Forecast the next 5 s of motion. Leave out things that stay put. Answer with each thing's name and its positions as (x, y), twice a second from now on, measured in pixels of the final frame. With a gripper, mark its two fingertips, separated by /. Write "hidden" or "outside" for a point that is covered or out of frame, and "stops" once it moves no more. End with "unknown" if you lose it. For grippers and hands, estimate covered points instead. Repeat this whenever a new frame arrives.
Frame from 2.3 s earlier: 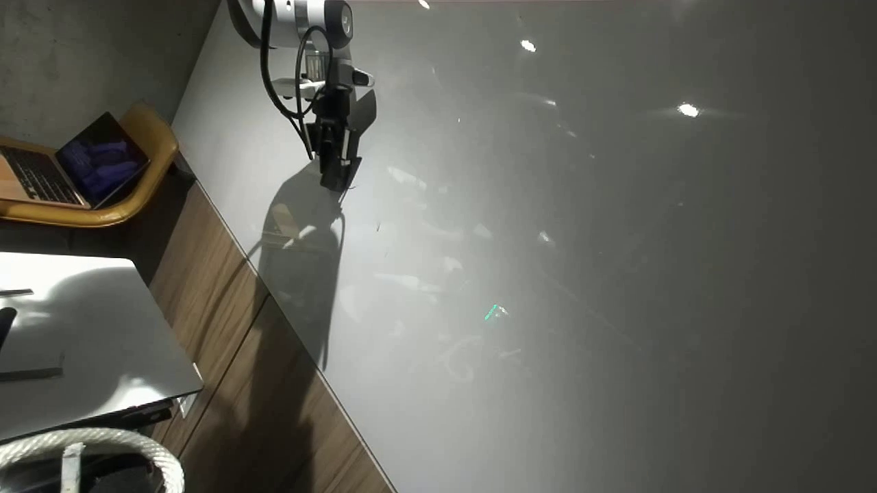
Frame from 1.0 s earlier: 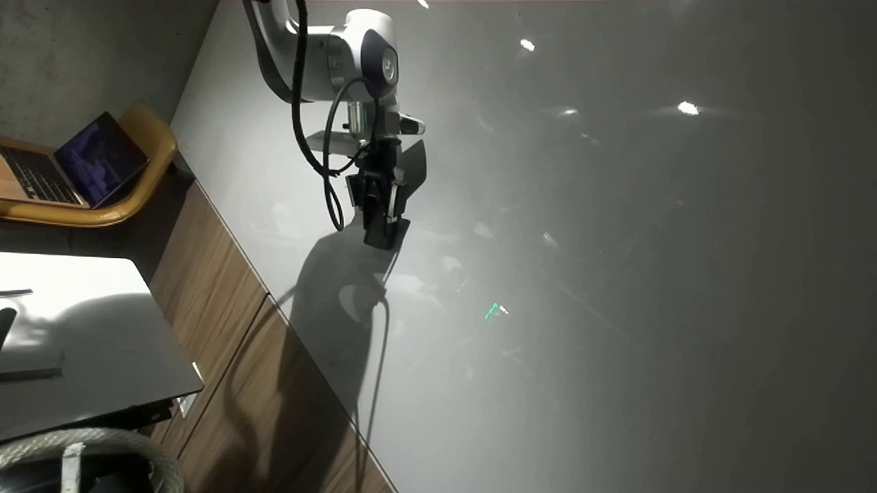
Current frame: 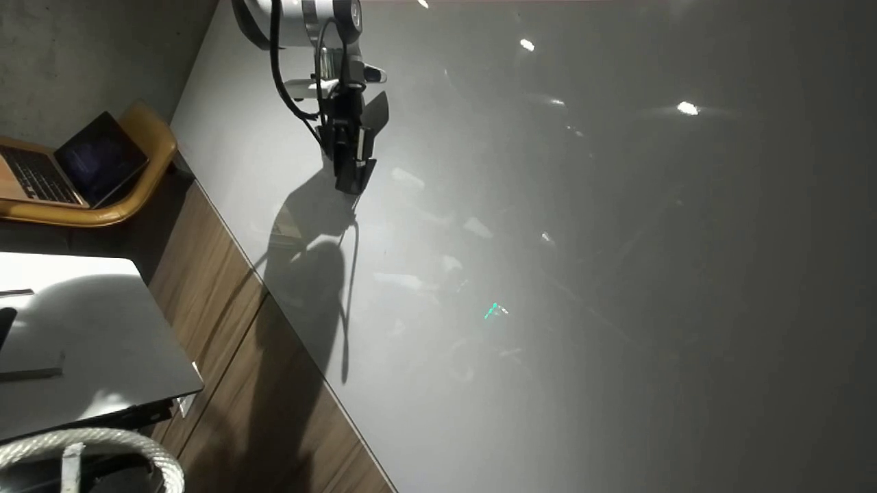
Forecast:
black whiteboard eraser: (351, 162) (351, 164) (351, 166) (356, 161) (367, 146) (370, 138) (363, 141) (355, 147) (352, 151) (345, 177) (325, 223)
gripper: (359, 180)/(342, 177) (350, 170)/(334, 168) (352, 176)/(335, 174) (361, 182)/(343, 181) (379, 156)/(361, 156) (379, 154)/(361, 154) (372, 156)/(356, 156) (362, 163)/(347, 162) (358, 169)/(343, 167) (350, 195)/(336, 191) (325, 241)/(311, 234)

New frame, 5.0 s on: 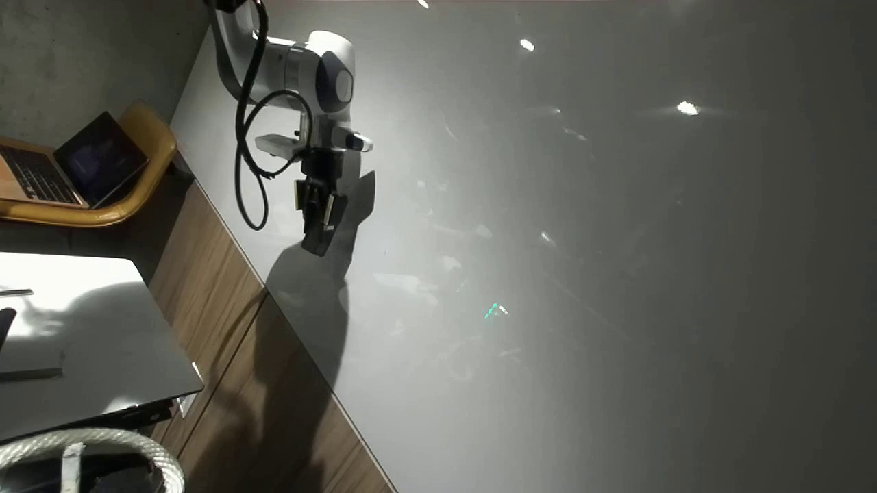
black whiteboard eraser: (325, 223) (324, 210) (328, 197) (338, 187) (331, 170) (336, 177) (368, 206) (370, 208) (354, 195) (334, 178) (329, 169)
gripper: (325, 241)/(311, 234) (317, 230)/(302, 223) (334, 219)/(318, 211) (348, 209)/(332, 201) (331, 189)/(316, 182) (335, 192)/(318, 186) (373, 226)/(354, 220) (376, 228)/(359, 222) (355, 213)/(338, 207) (338, 199)/(322, 193) (331, 188)/(315, 183)

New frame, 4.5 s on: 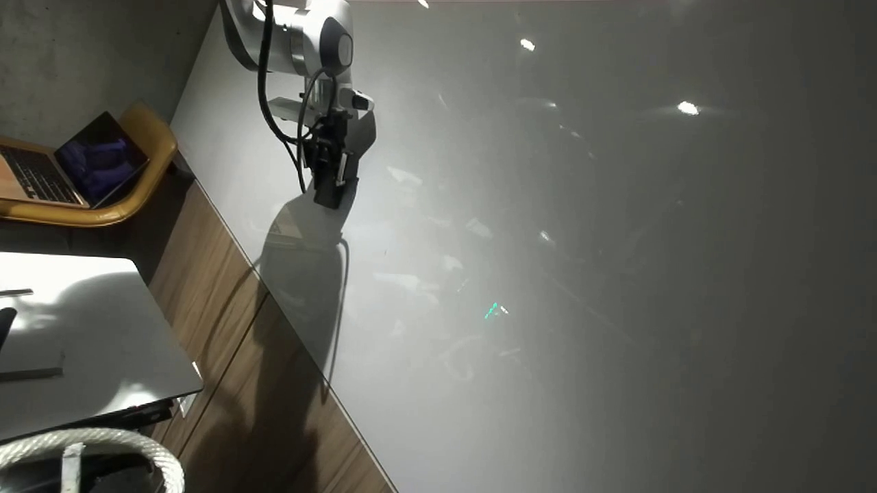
black whiteboard eraser: (333, 177) (329, 169) (352, 186) (339, 207) (241, 205) (170, 227) (151, 272) (144, 286) (144, 288) (141, 293) (145, 302)
gripper: (337, 197)/(320, 191) (332, 188)/(315, 183) (357, 205)/(340, 200) (348, 227)/(331, 221) (235, 223)/(217, 216) (150, 241)/(135, 227) (136, 293)/(124, 276) (127, 309)/(117, 291) (127, 310)/(117, 291) (123, 312)/(114, 293) (120, 316)/(111, 296)

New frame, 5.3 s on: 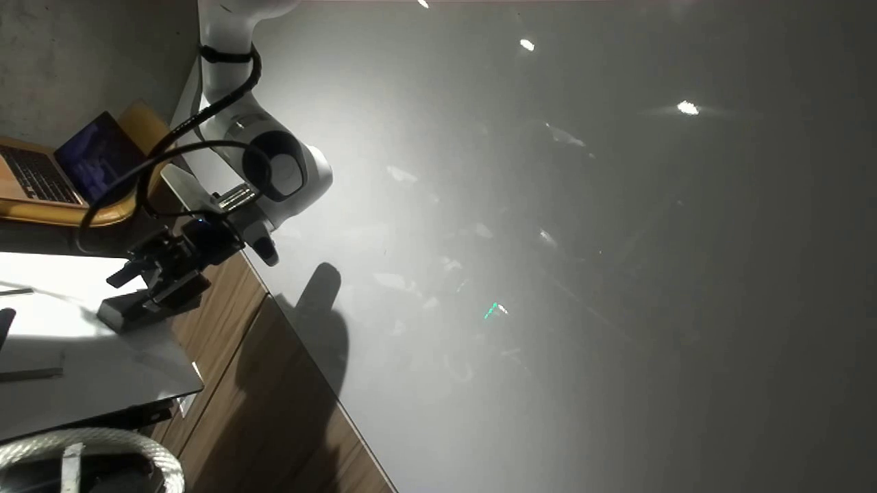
gripper: (126, 319)/(111, 289) (135, 319)/(115, 284) (185, 303)/(147, 276) (178, 302)/(138, 275) (188, 299)/(148, 271) (181, 307)/(140, 278) (168, 308)/(146, 292) (168, 301)/(159, 295) (160, 302)/(156, 300) (158, 301)/(154, 298) (166, 293)/(149, 283)

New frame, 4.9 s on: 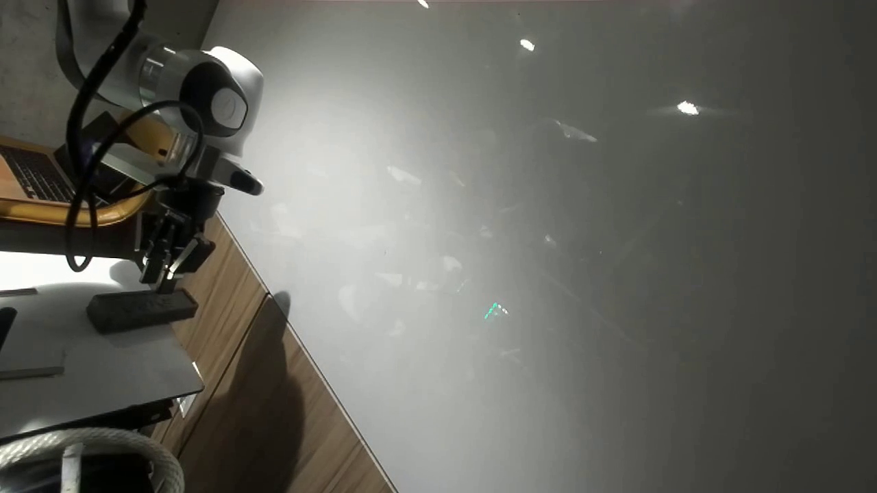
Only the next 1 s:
gripper: (164, 293)/(150, 284) (180, 292)/(147, 272) (196, 295)/(161, 272)

